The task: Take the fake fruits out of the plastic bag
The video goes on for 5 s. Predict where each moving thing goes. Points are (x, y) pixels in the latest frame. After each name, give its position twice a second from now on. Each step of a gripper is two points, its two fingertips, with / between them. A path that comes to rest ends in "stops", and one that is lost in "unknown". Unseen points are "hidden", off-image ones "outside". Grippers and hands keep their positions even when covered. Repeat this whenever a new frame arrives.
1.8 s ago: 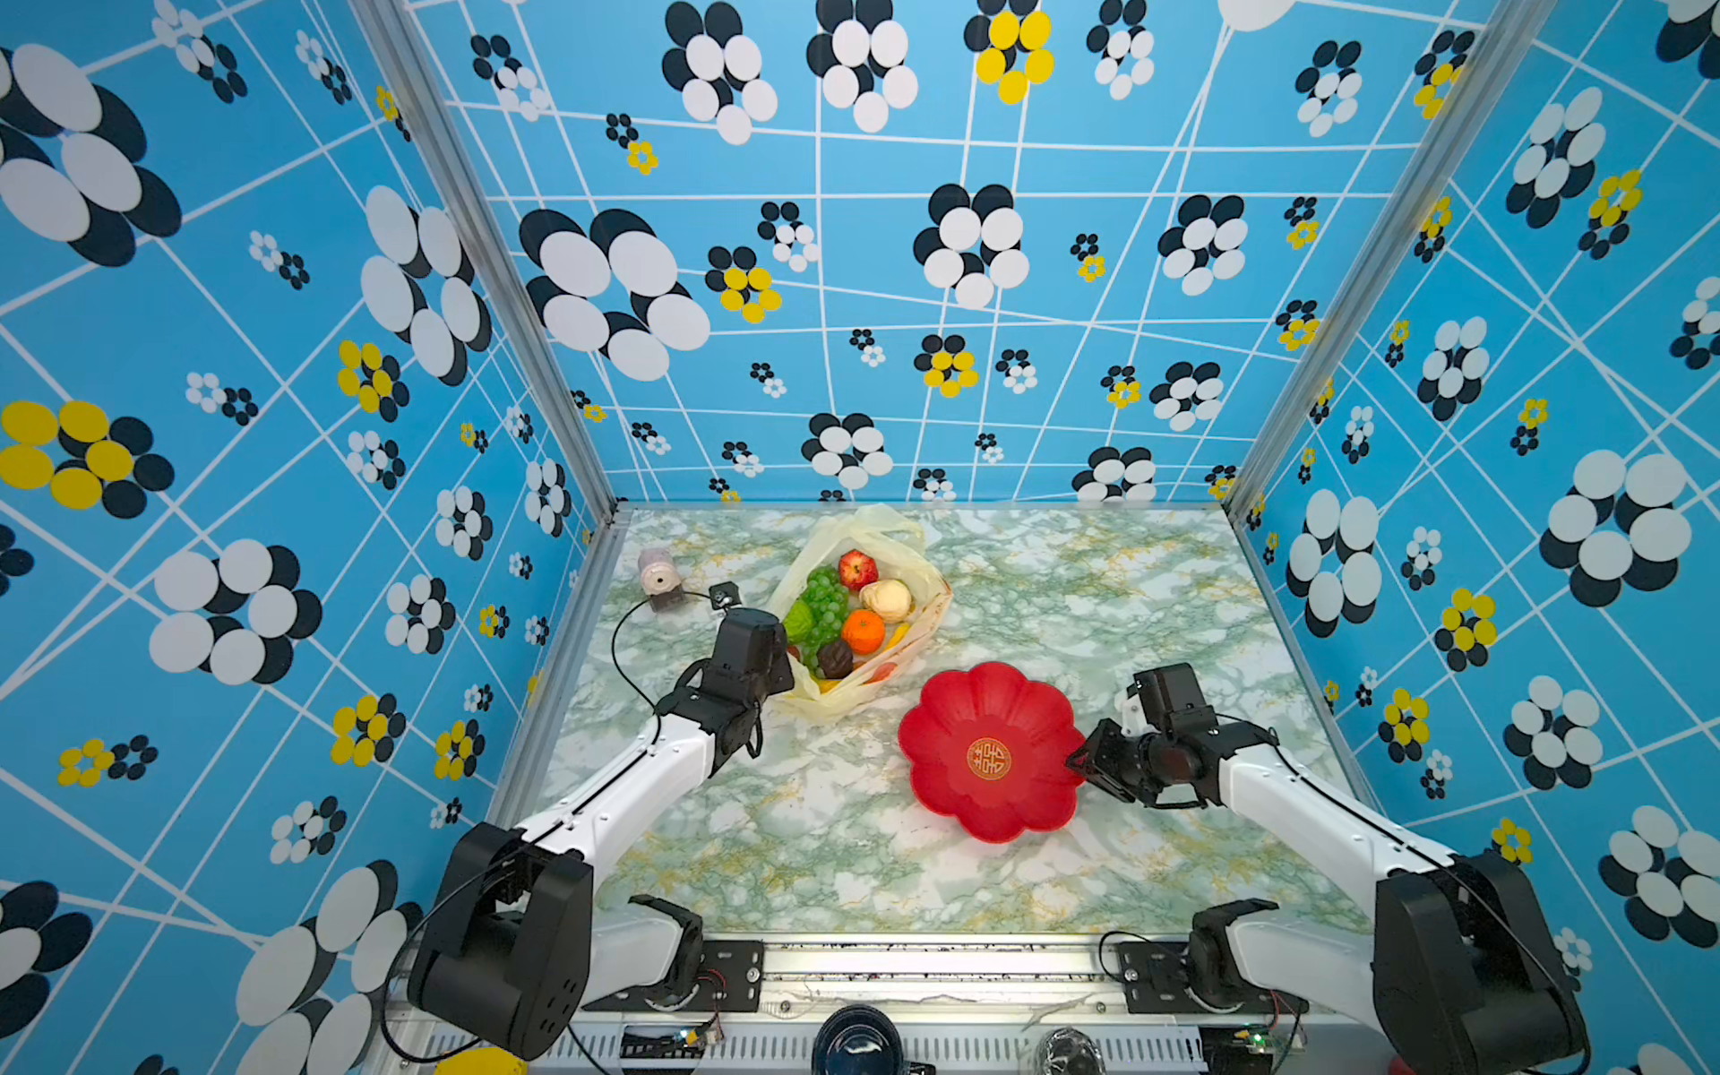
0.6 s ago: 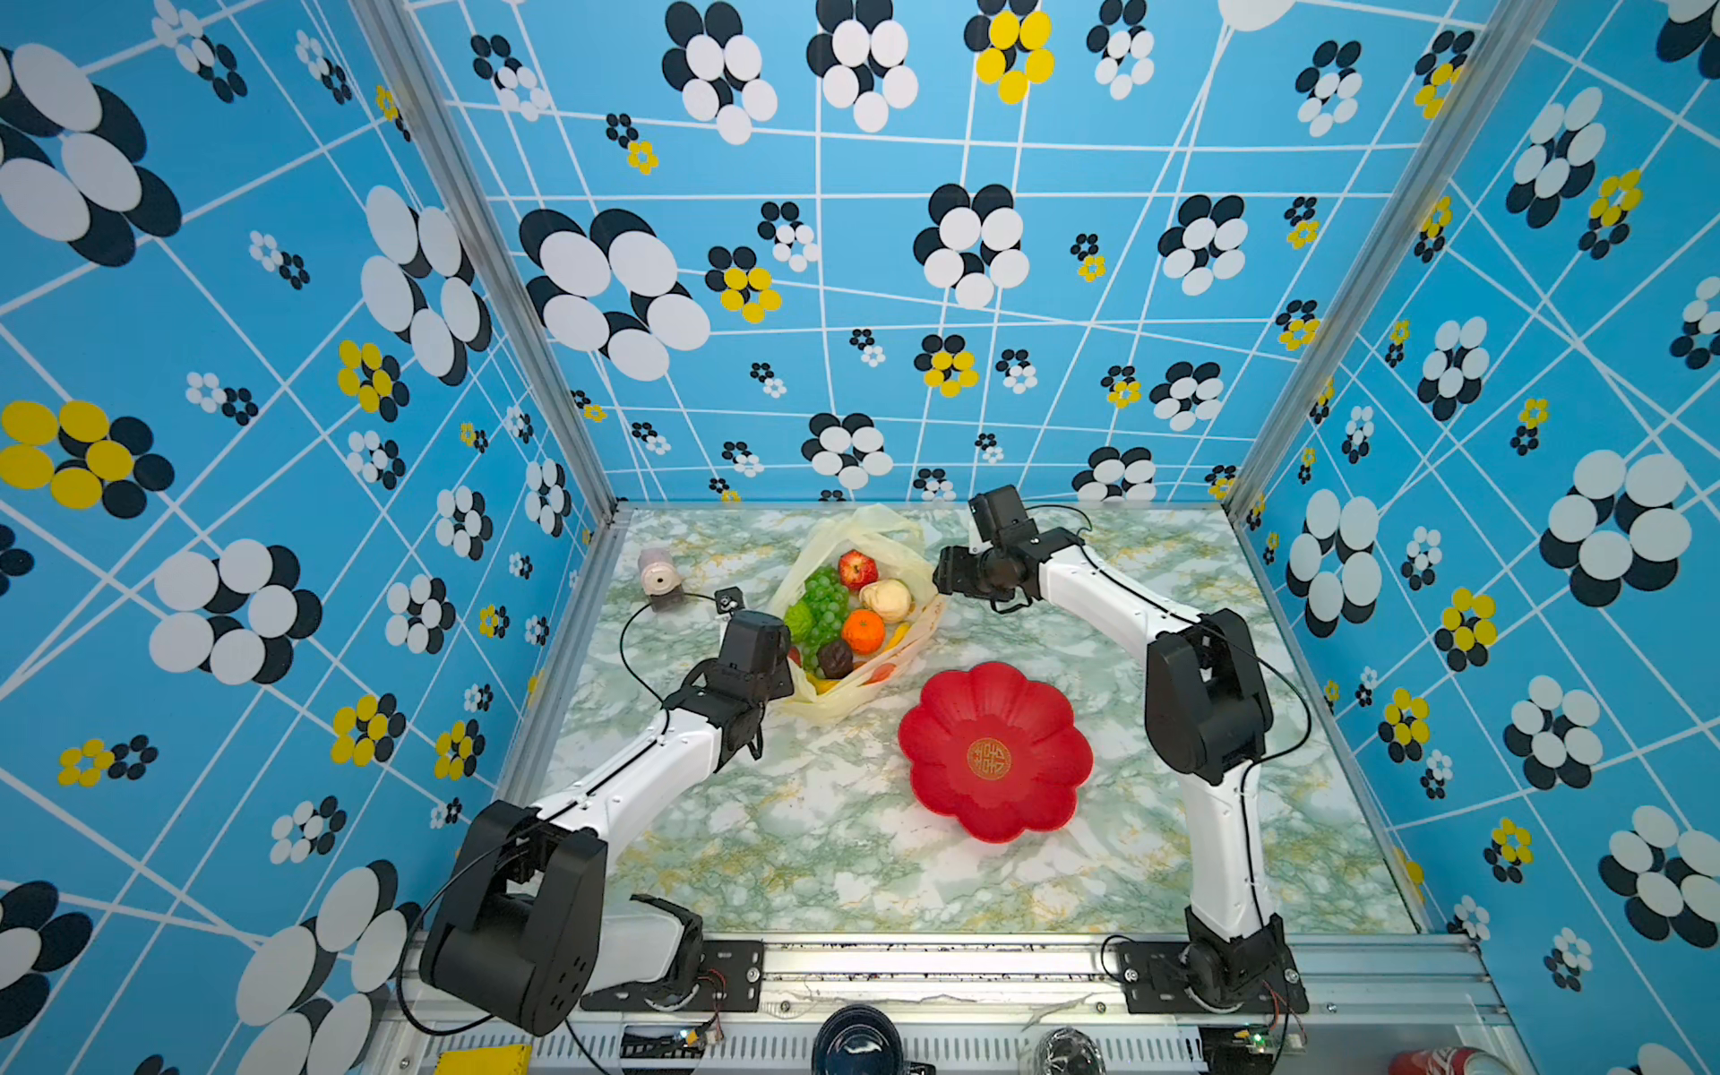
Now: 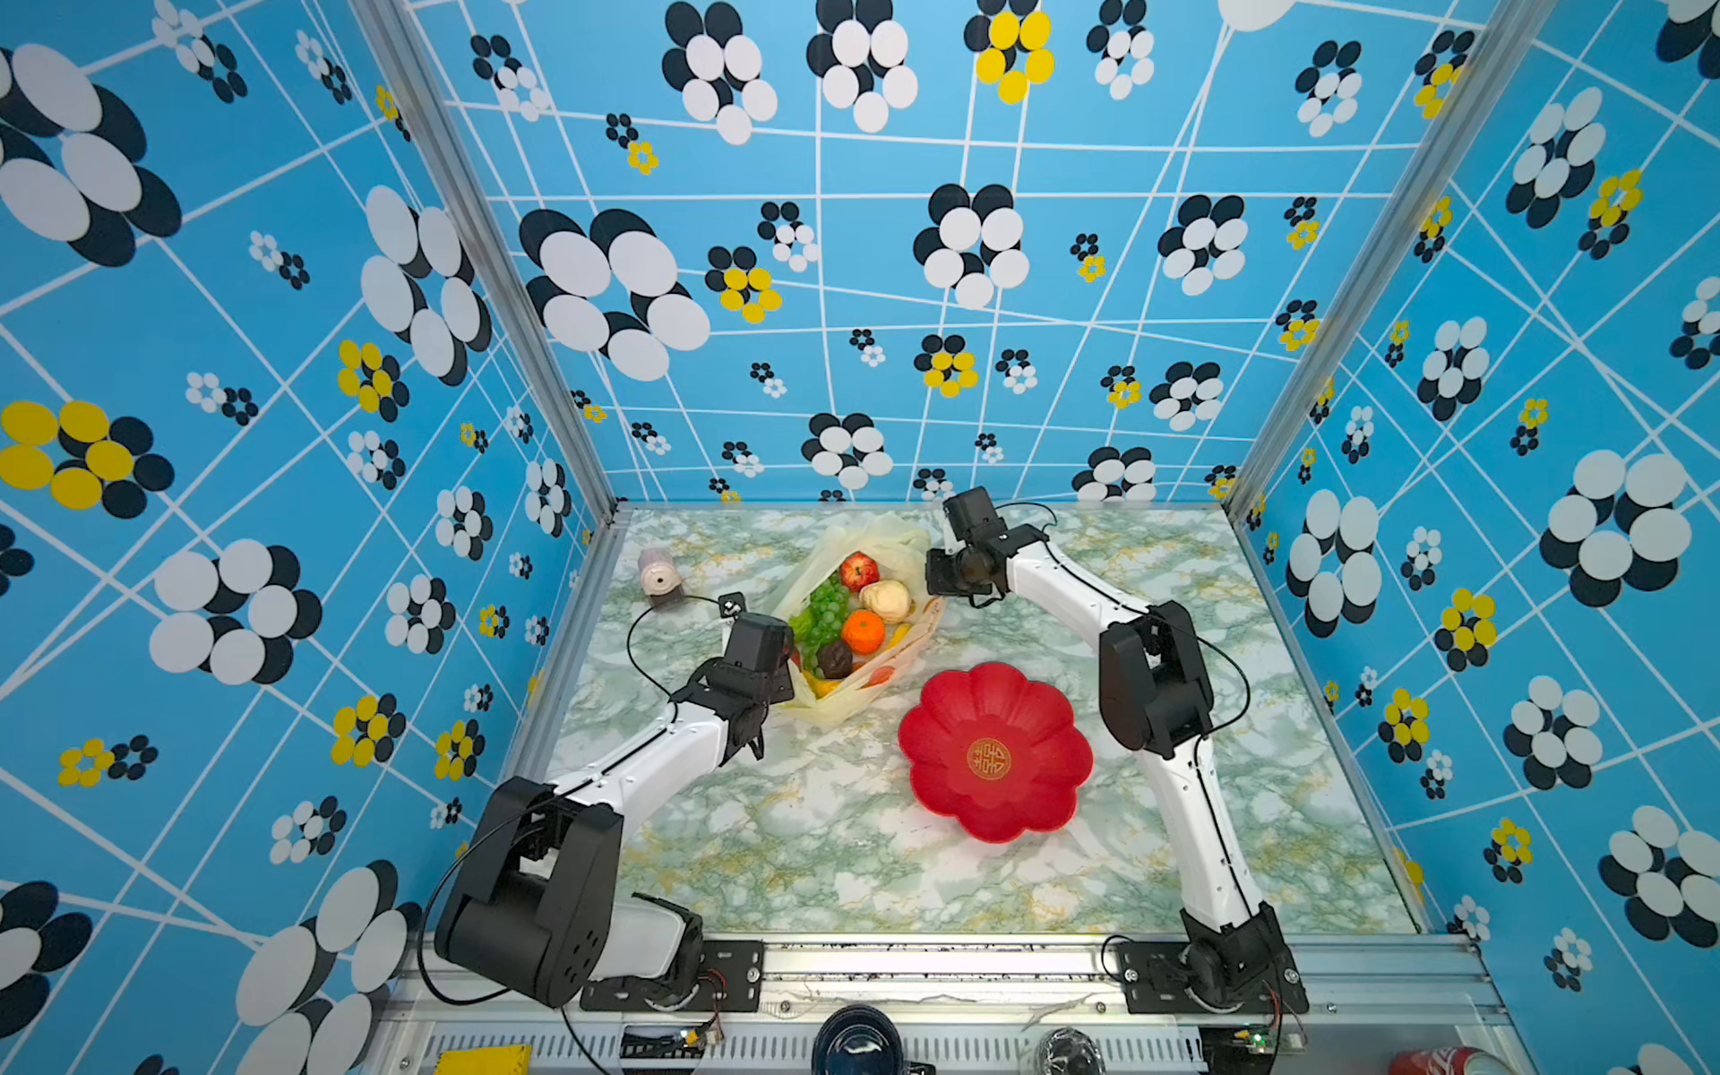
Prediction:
pale yellow plastic bag: (860, 615) (856, 626) (850, 635) stops
left gripper: (785, 685)/(793, 691) (794, 675)/(805, 682) (808, 652)/(823, 661) (826, 601)/(844, 610) (776, 629)/(791, 632) stops
right gripper: (930, 589)/(930, 572) (933, 617)/(933, 599) (935, 639)/(935, 619) (932, 633)/(932, 612) (928, 624)/(928, 605) (916, 615)/(918, 594) (871, 628)/(876, 598) (854, 636)/(870, 606) (852, 633)/(882, 610) (856, 626)/(888, 605) (861, 618)/(893, 599)

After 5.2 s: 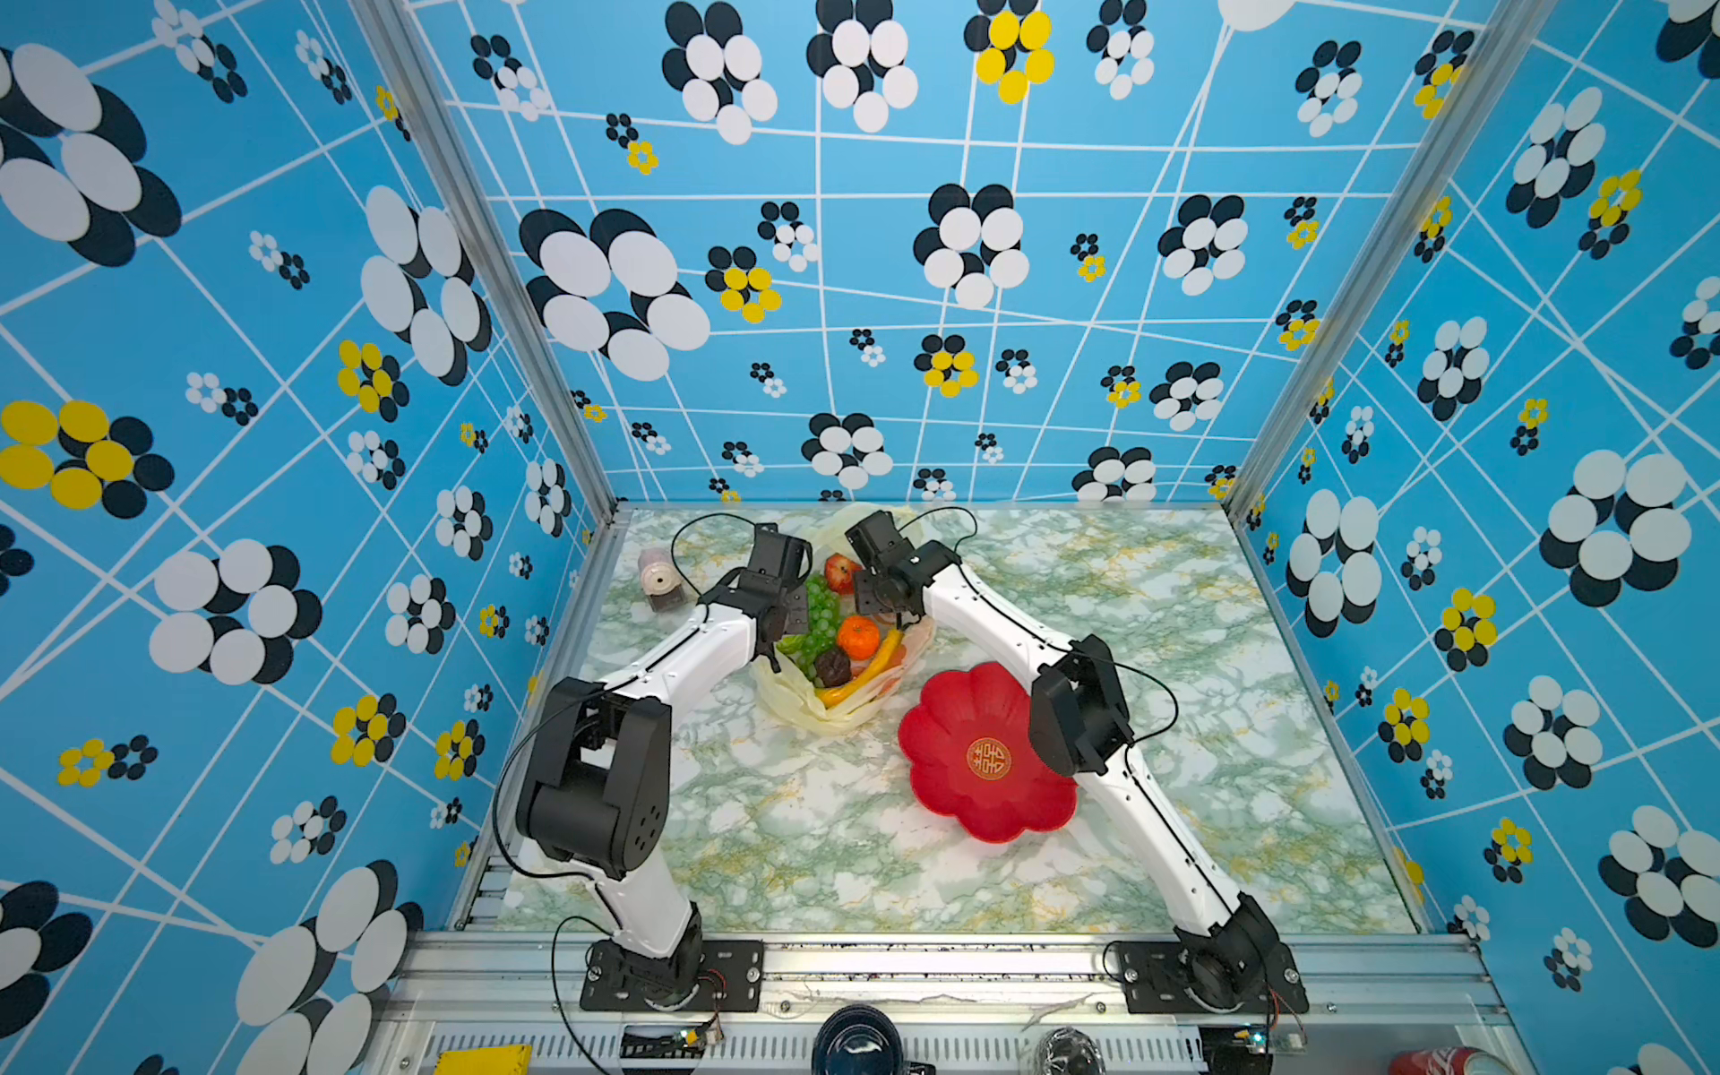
right gripper: (863, 615)/(895, 597) (901, 658)/(930, 637) (938, 701)/(966, 677) (965, 718)/(999, 703) (968, 725)/(1005, 718) (971, 722)/(1011, 723) (975, 716)/(1020, 727) (952, 691)/(982, 685) (920, 659)/(927, 625) (888, 649)/(902, 616) (855, 643)/(884, 621)

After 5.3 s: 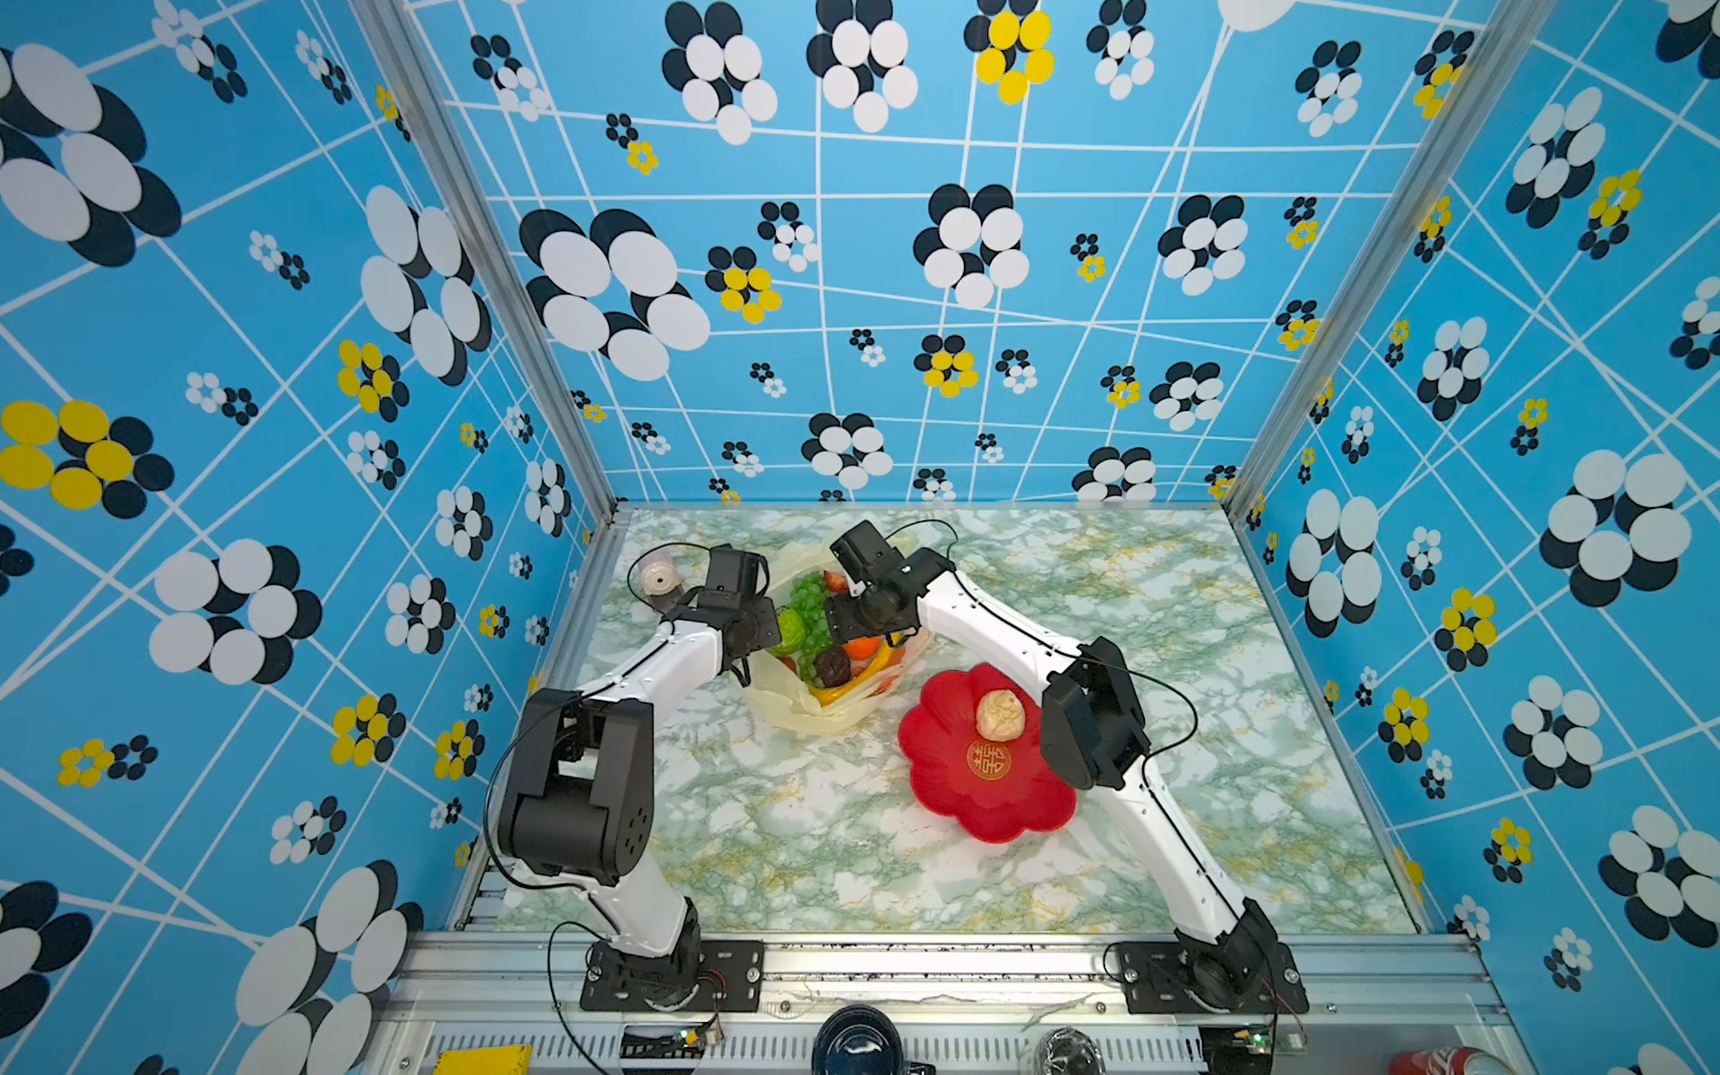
orange fruit: (860, 640) (860, 645) (864, 633) (868, 621) (901, 632) hidden hidden hidden hidden hidden (1032, 761)
right gripper: (836, 640)/(873, 623) (841, 650)/(881, 637) (844, 640)/(884, 625) (847, 629)/(887, 613) (882, 642)/(918, 622) (967, 723)/(998, 697) (995, 752)/(1018, 721) (1007, 766)/(1021, 730) (1016, 777)/(1023, 736) stops

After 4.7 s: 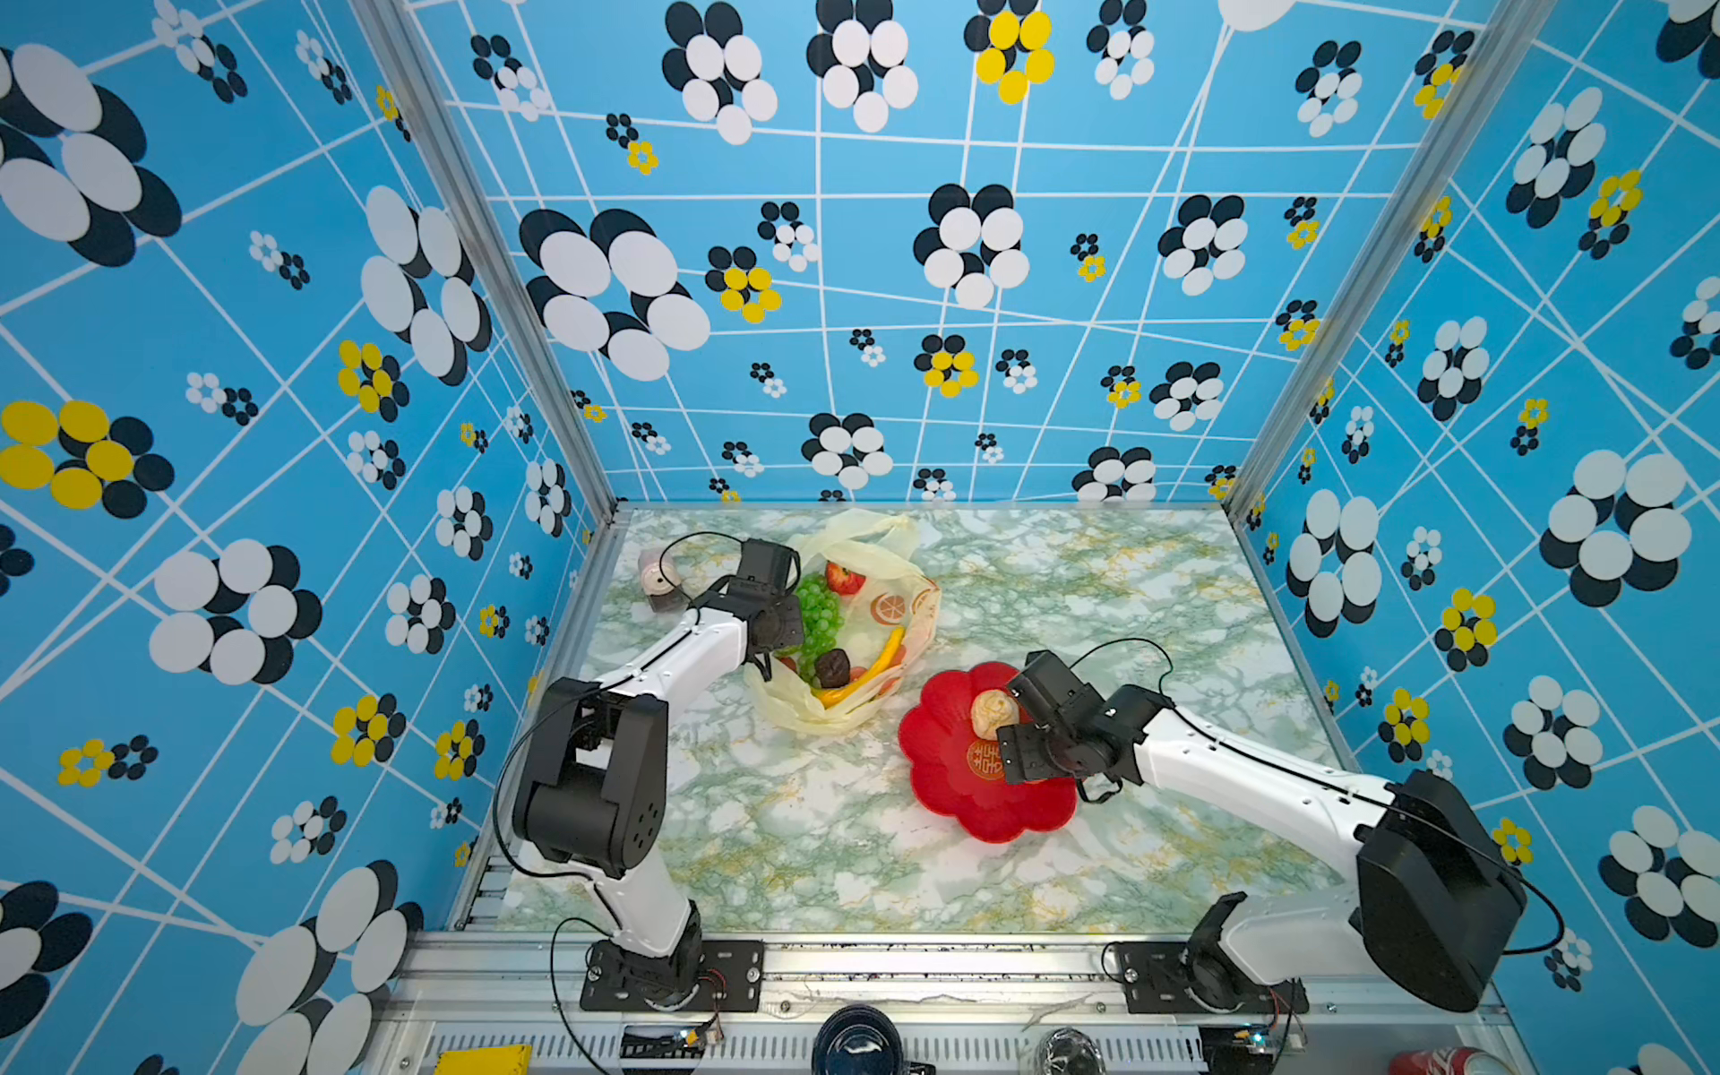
pale yellow plastic bag: (847, 626) (847, 626) (844, 640) (830, 661) stops
green round fruit: hidden hidden hidden (779, 661) (776, 662) (774, 663) (774, 661) hidden hidden (779, 642) (825, 670)
red apple: (844, 575) (844, 575) (833, 583) (814, 607) (814, 613) hidden hidden hidden hidden hidden (806, 602)
green grape bunch: (814, 618) (814, 618) (812, 632) (798, 648) (795, 648) (793, 650) (793, 661) (793, 661) hidden (798, 653) (796, 643)
left gripper: (779, 637)/(787, 640) (779, 640)/(787, 642) (771, 664)/(779, 666) (747, 696)/(755, 699) (747, 703)/(755, 706) (736, 697)/(744, 700) stops
right gripper: (1013, 779)/(1019, 734) (1021, 771)/(1021, 723) (967, 704)/(970, 658) (852, 669)/(852, 629) (822, 704)/(819, 663) (804, 696)/(796, 655) (769, 672)/(764, 633) (762, 677)/(759, 639) (767, 682)/(764, 644) (771, 665)/(768, 627) (816, 691)/(816, 651)

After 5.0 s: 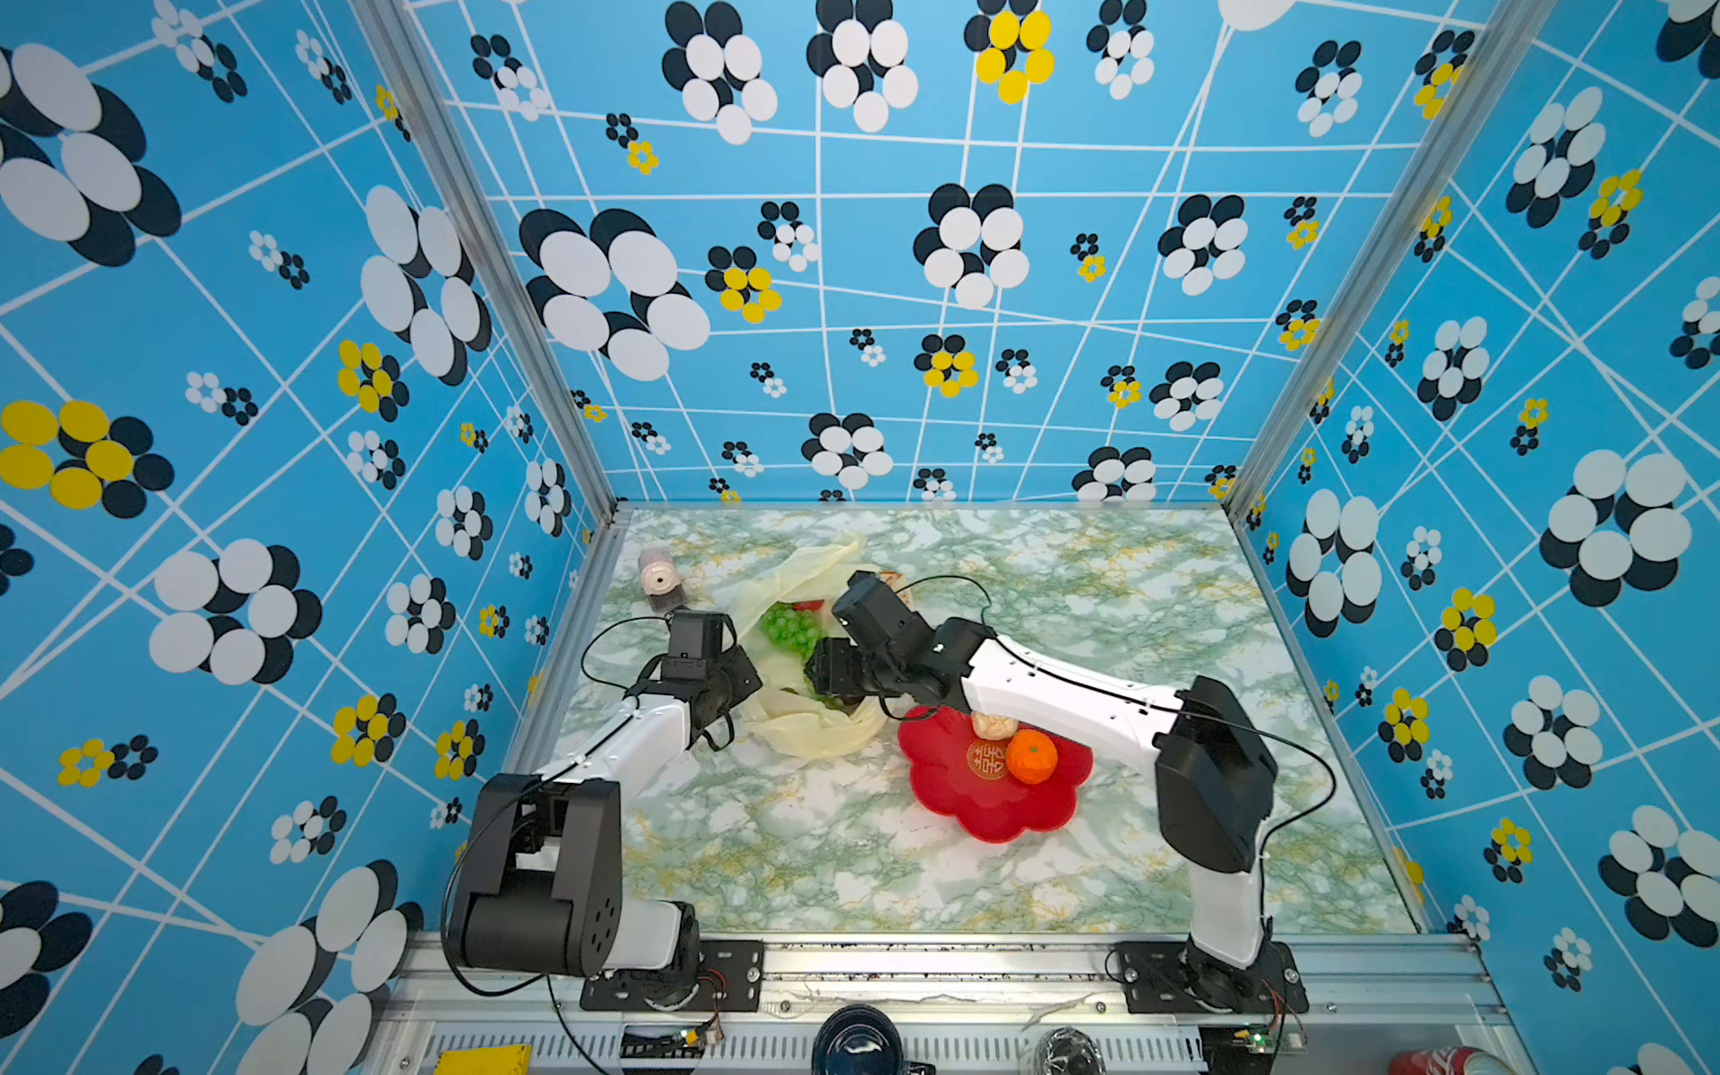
green round fruit: (828, 672) (916, 731) (947, 750) (947, 746) (948, 749) (957, 755) (957, 755) (951, 747) stops
right gripper: (820, 693)/(820, 653) (906, 750)/(916, 712) (939, 769)/(950, 731) (943, 764)/(947, 727) (948, 768)/(946, 730) (962, 774)/(954, 734) (962, 774)/(954, 734) (959, 766)/(951, 726) (954, 752)/(959, 712) (959, 757)/(968, 714) (947, 740)/(961, 697)

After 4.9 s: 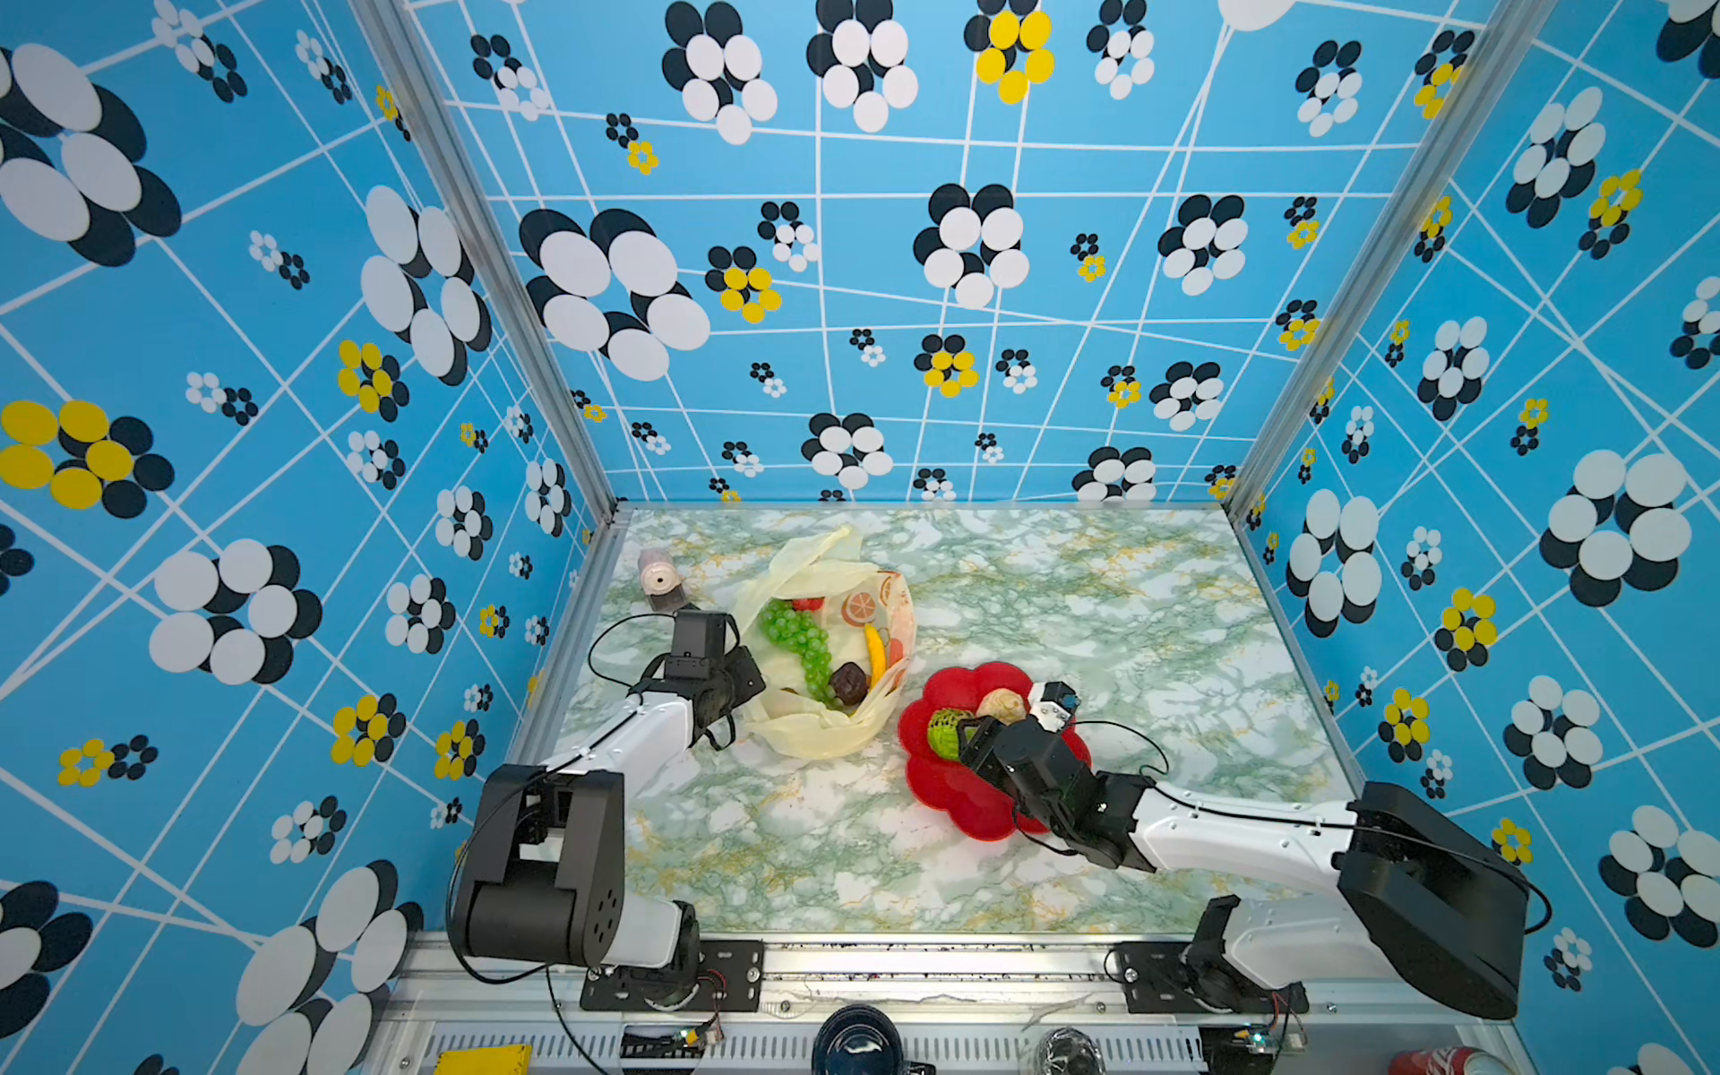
left gripper: (744, 683)/(752, 685) (787, 623)/(795, 626) (776, 645)/(784, 647) (768, 671)/(776, 673) (761, 699)/(769, 701) (755, 715)/(763, 718) (753, 714)/(761, 716) (755, 707)/(763, 710) (757, 700)/(765, 703) (761, 686)/(769, 689) (764, 670)/(773, 673)
right gripper: (965, 761)/(978, 718) (900, 683)/(914, 642) (822, 644)/(835, 608) (779, 624)/(796, 589) (766, 624)/(785, 589) (760, 628)/(779, 594) (758, 635)/(779, 605) (770, 625)/(790, 595) (782, 615)/(801, 585) (793, 614)/(812, 584) (804, 615)/(823, 585)

